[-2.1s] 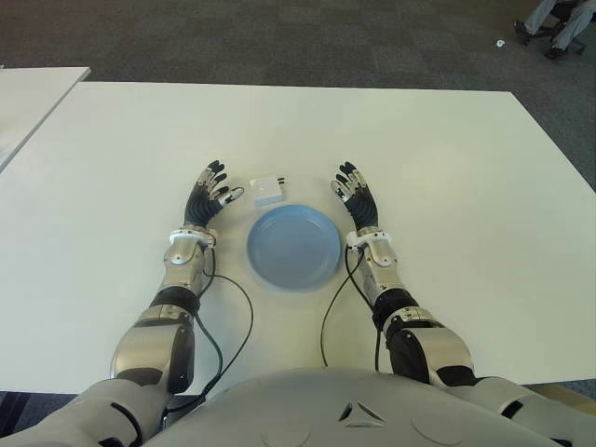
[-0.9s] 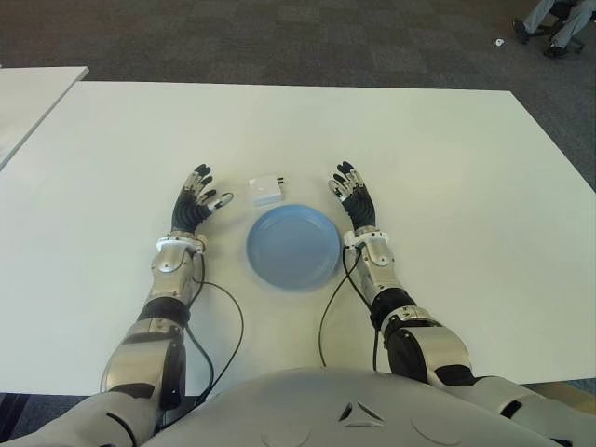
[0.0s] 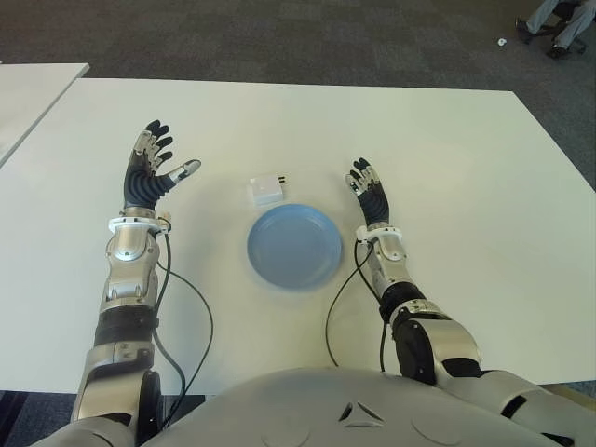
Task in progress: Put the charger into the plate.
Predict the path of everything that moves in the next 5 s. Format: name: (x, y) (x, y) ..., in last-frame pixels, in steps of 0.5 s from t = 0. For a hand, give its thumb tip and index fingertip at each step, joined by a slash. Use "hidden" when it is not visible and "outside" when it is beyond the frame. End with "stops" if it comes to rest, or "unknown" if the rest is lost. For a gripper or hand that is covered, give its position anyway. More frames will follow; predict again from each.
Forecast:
left robot hand: (199, 163)/(157, 121) (205, 149)/(164, 103) (225, 147)/(191, 96) (253, 168)/(235, 112) (260, 193)/(254, 143) (264, 207)/(264, 160) (266, 206)/(262, 161) (266, 204)/(258, 163) stops

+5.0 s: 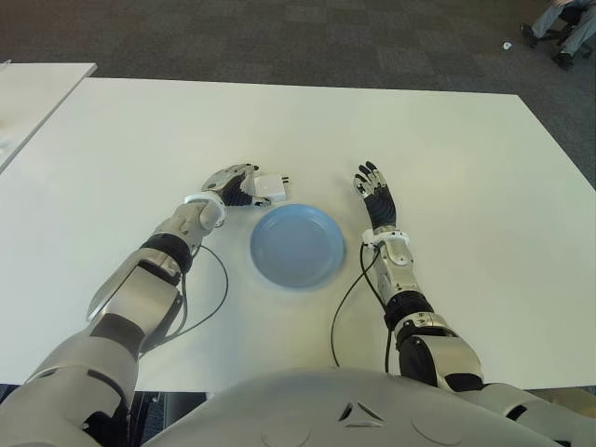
white charger: (268, 189) (268, 189) (268, 189) (268, 189) (268, 189) (268, 189) (268, 189) (268, 189) (271, 189) (271, 177) (275, 165)
left robot hand: (270, 202)/(258, 168) (269, 206)/(259, 169) (268, 208)/(258, 170) (268, 208)/(258, 171) (268, 208)/(257, 174) (266, 209)/(257, 175) (267, 209)/(259, 175) (266, 209)/(257, 175) (270, 205)/(254, 175) (276, 189)/(255, 161) (280, 177)/(257, 149)

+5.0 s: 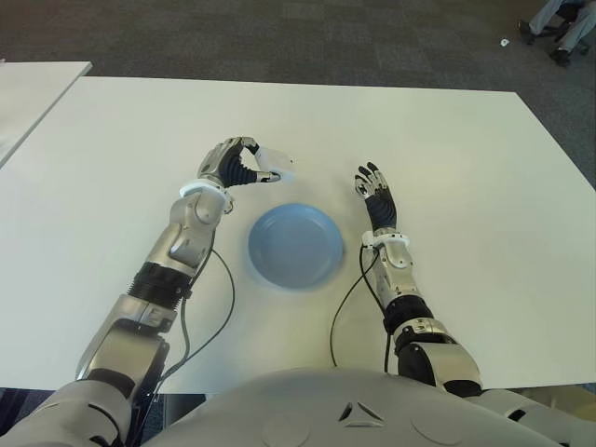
white charger: (275, 165) (277, 164) (277, 165) (277, 180) (280, 194) (282, 204) (286, 237) (288, 242) stops
left robot hand: (280, 177)/(257, 149) (281, 177)/(259, 147) (281, 179)/(260, 148) (281, 197)/(261, 163) (282, 208)/(265, 175) (284, 218)/(269, 183) (278, 249)/(286, 205) (287, 246)/(292, 198) (284, 244)/(288, 196) (285, 227)/(283, 189) (285, 194)/(278, 141)

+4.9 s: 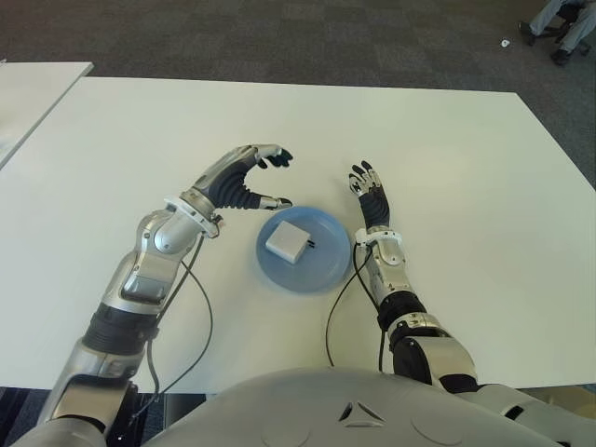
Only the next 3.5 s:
left robot hand: (292, 203)/(290, 155) (258, 158)/(231, 88) (249, 167)/(216, 109) (250, 191)/(221, 149) (257, 204)/(233, 175) (266, 194)/(246, 168) (273, 191)/(255, 166) (281, 192)/(264, 166)
right robot hand: (351, 178)/(363, 161) (350, 180)/(362, 162) (351, 181)/(362, 163) (346, 182)/(358, 163) (343, 183)/(354, 163) (342, 187)/(354, 165) (344, 190)/(356, 168) (346, 194)/(358, 171)

